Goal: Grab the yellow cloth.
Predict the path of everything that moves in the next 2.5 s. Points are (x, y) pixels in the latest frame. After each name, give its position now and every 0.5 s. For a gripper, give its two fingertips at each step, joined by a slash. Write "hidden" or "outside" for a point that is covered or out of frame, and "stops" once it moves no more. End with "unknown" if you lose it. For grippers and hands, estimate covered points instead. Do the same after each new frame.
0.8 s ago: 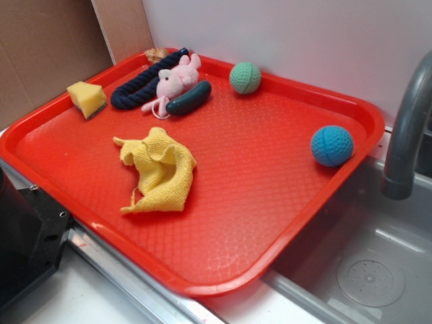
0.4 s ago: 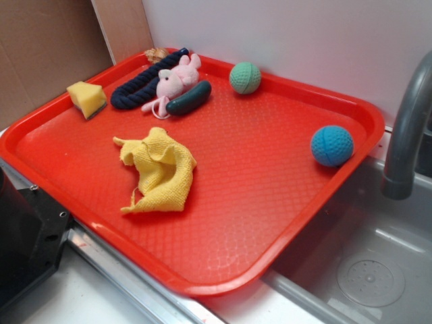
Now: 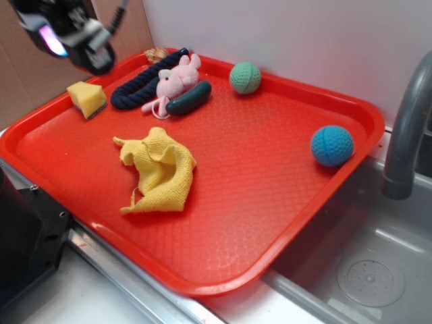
yellow cloth: (161, 172) (160, 171) (157, 168) (154, 163) (135, 128) (73, 54)
robot's right gripper: (70, 53)/(104, 65) (148, 146)/(176, 171) (141, 151)/(168, 176) (138, 145)/(157, 161) (140, 134)/(149, 141) (63, 36)/(74, 42)

